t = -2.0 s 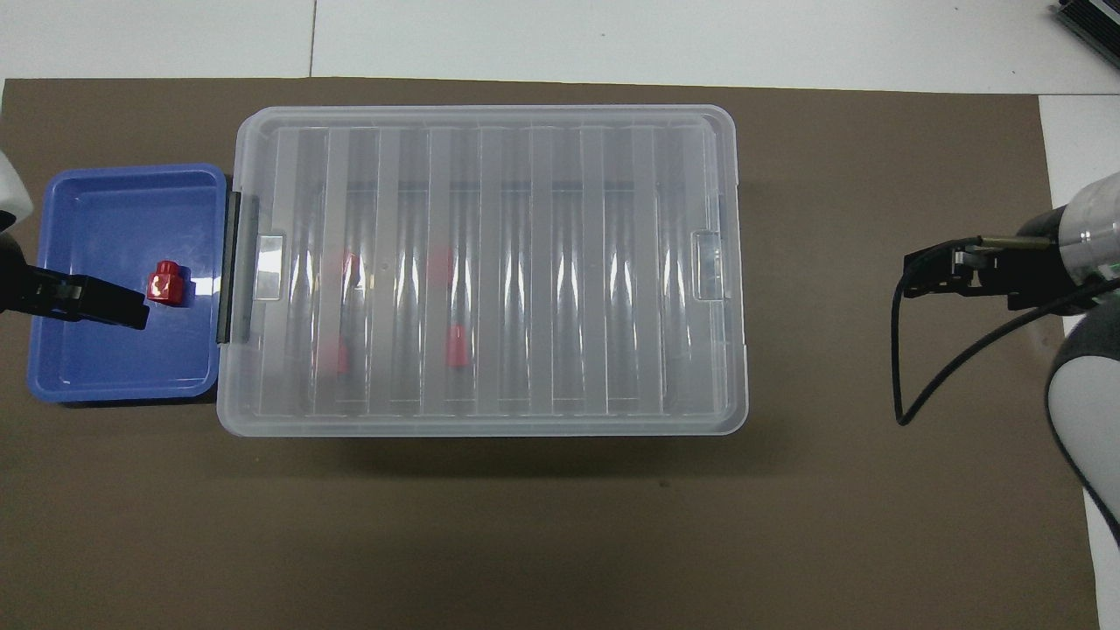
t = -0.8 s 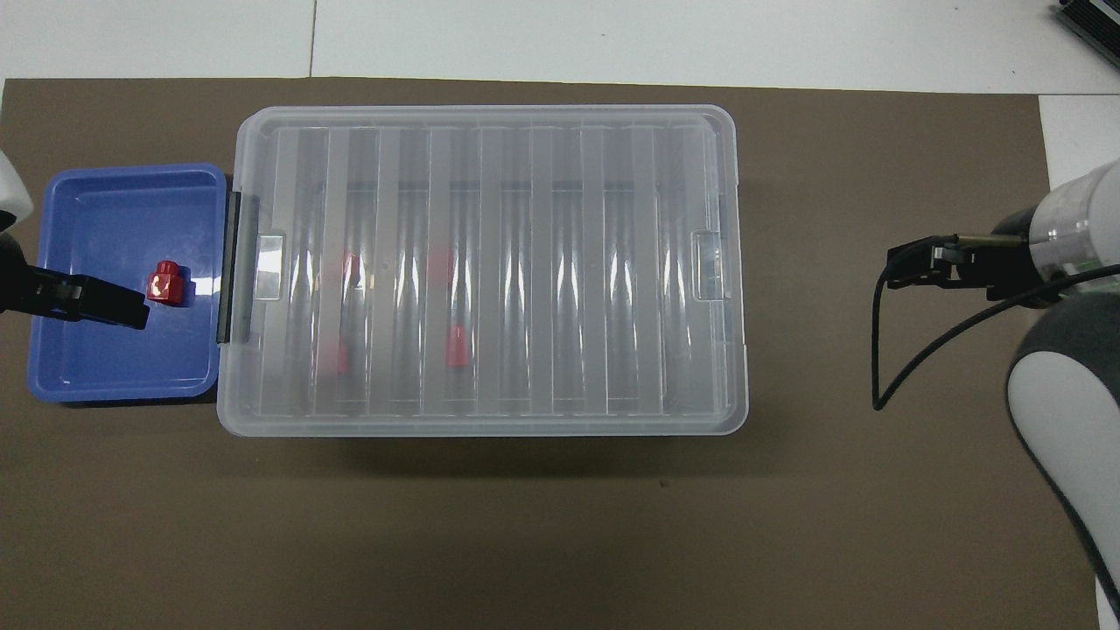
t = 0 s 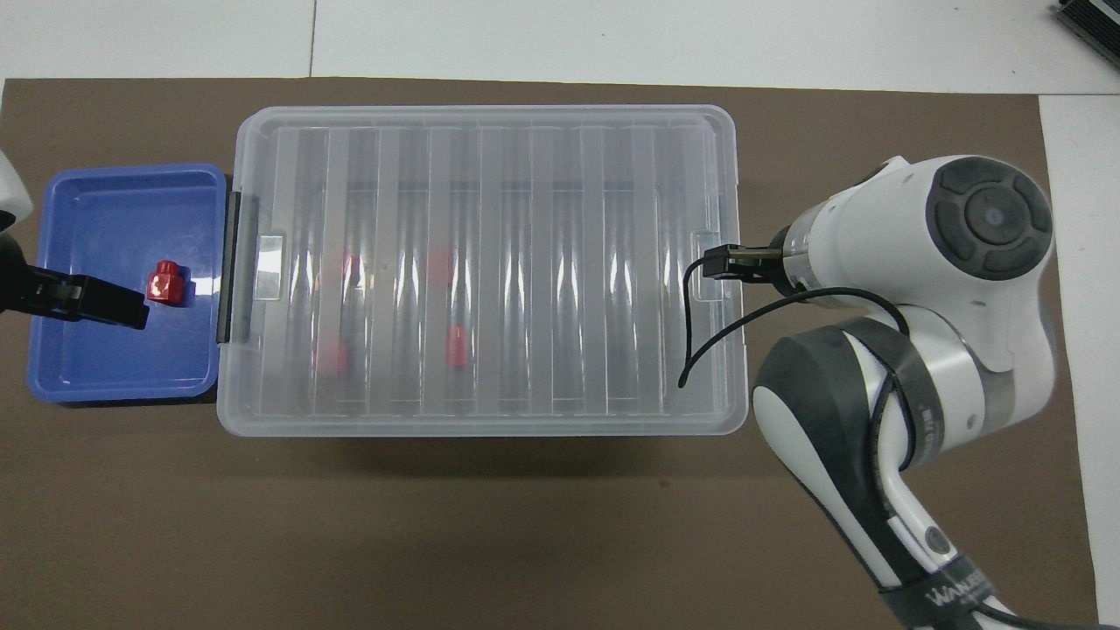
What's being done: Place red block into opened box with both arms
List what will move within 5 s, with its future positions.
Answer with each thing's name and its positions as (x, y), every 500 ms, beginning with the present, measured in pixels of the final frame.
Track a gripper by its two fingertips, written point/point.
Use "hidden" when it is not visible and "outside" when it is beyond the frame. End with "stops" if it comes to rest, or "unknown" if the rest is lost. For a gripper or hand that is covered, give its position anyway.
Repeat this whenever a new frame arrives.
clear plastic box lid: (485, 270) (485, 270) (490, 268) (531, 265) (604, 265) (645, 266) stops
robot's left gripper: (136, 314)/(38, 302) (136, 314)/(38, 302) (136, 314)/(38, 302) (135, 314)/(38, 302) (41, 295)/outside (24, 248)/outside (120, 257)/(43, 258) (190, 270)/(126, 266) (172, 279)/(109, 272) (182, 287)/(125, 280) (170, 284)/(148, 282)
robot's right gripper: (802, 275)/(726, 269) (779, 291)/(716, 287) (758, 294)/(731, 292) (778, 285)/(765, 284) (861, 281)/(848, 282) (906, 285)/(893, 286) (927, 290)/(886, 295) (970, 282)/(894, 290) (1033, 277)/(942, 276) (1066, 293)/(970, 290) (1069, 294)/(973, 291)

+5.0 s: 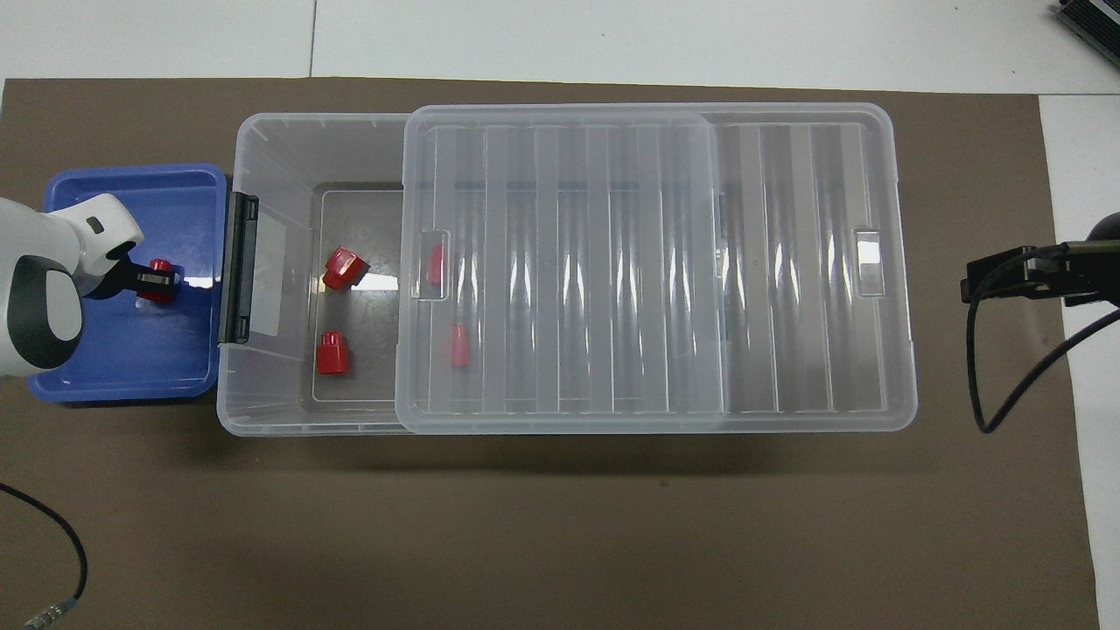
red block: (157, 282) (152, 255) (225, 221) (338, 233) (339, 274) (348, 306) (367, 313) (383, 313) stops
robot's left gripper: (170, 285)/(147, 282) (142, 249)/(119, 253) (224, 211)/(199, 224) (355, 224)/(330, 236) (338, 273)/(316, 284) (360, 301)/(339, 311) (387, 304)/(366, 313) (396, 308)/(376, 316) (396, 308)/(376, 316) (403, 305)/(368, 319) (406, 302)/(355, 323)

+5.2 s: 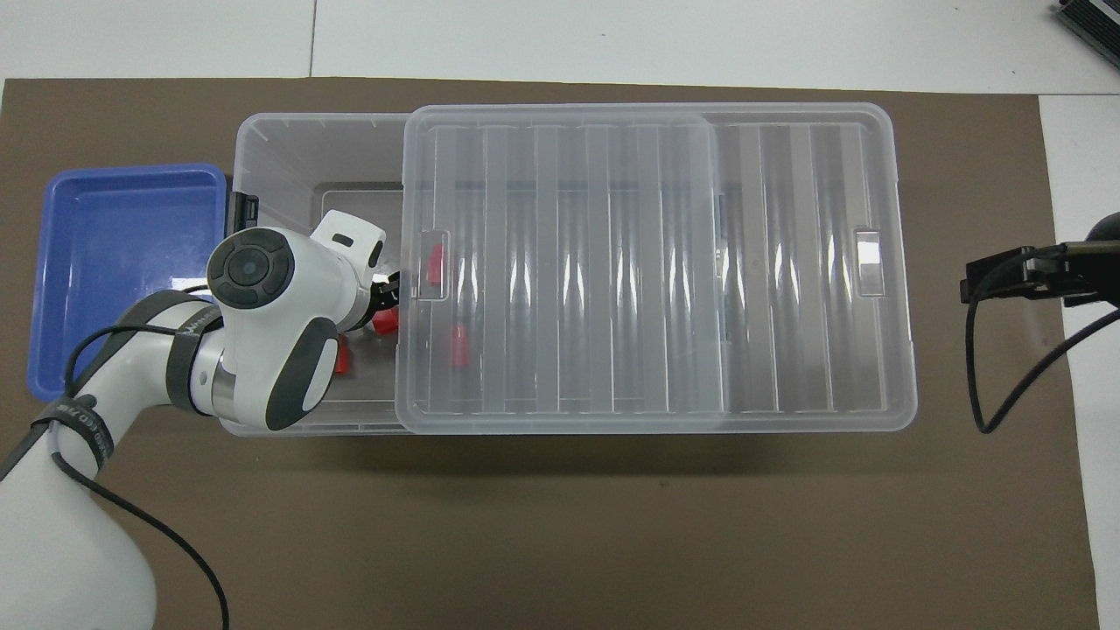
clear plastic box lid: (651, 266) (651, 266) (651, 266) (651, 266) (651, 266) (651, 266) (644, 267) (594, 269) (536, 270) (509, 270) (494, 270)
robot's left gripper: (403, 295)/(350, 317) (356, 263)/(285, 289) (162, 255)/(64, 271) (158, 273)/(61, 288) (125, 290)/(28, 311) (131, 292)/(33, 312) (129, 295)/(31, 315) stops
robot's right gripper: (1068, 295)/(972, 291) (1069, 295)/(973, 291) (1030, 280)/(986, 278) (963, 254)/(962, 254) (939, 248)/(938, 248) (920, 250)/(919, 250) (895, 254)/(894, 254) (838, 260)/(837, 260) (794, 272)/(793, 272) (768, 279)/(768, 279) (755, 282)/(755, 282)

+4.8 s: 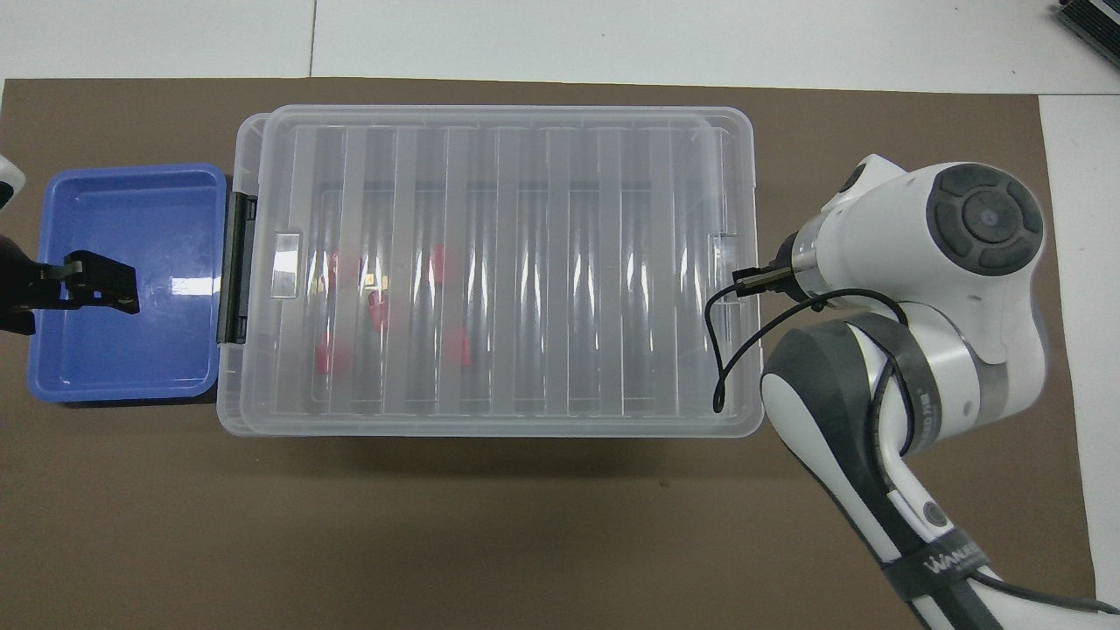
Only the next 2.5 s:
clear plastic box lid: (504, 270) (473, 270) stops
robot's right gripper: (764, 280)/(764, 280) (742, 283)/(741, 283) (765, 273)/(764, 273) (893, 279)/(866, 278) (1028, 281)/(934, 278) (1036, 287)/(939, 275)

